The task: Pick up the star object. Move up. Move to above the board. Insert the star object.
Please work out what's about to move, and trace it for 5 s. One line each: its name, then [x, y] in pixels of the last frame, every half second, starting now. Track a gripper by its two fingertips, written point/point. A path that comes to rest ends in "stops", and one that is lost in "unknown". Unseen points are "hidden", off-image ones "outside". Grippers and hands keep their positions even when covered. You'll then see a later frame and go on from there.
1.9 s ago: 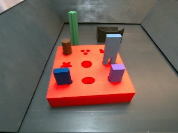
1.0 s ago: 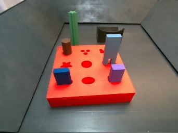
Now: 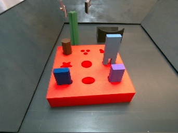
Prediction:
green star peg: [74, 29] [74, 29] [73, 30] [72, 30] [71, 30] [70, 26] [67, 15] [59, 6] [58, 2] [69, 1] [79, 1]
gripper: [86, 14]/[68, 17] [83, 17]/[65, 20] [77, 19]/[66, 21] [77, 19]/[68, 20] [75, 19]/[67, 21] [74, 16]/[66, 17] [72, 5]/[63, 6] outside outside outside outside

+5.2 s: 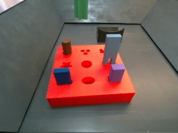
green star peg: [81, 1] [78, 12] [75, 21] [71, 31] [67, 35] [65, 38] [64, 40] [64, 41] [63, 43] [63, 47] [65, 53]
gripper: outside outside outside [77, 17]/[68, 13] [70, 25]/[62, 21] [69, 28]/[61, 23] [68, 29]/[60, 24] [68, 29]/[60, 25] [67, 32]/[59, 27] [66, 34]/[58, 29] [69, 44]/[62, 39]

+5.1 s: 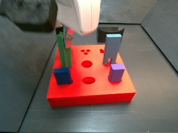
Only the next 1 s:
green star peg: [65, 54] [68, 51] [68, 51]
red shape board: [90, 73] [92, 67] [92, 67]
dark blue block: [63, 76] [67, 70] [67, 69]
purple rectangular block: [117, 73] [117, 66] [117, 66]
light blue two-pronged block: [112, 49] [112, 44] [112, 44]
gripper: [69, 47]/[62, 41] [72, 45]/[65, 40] [73, 44]/[65, 39]

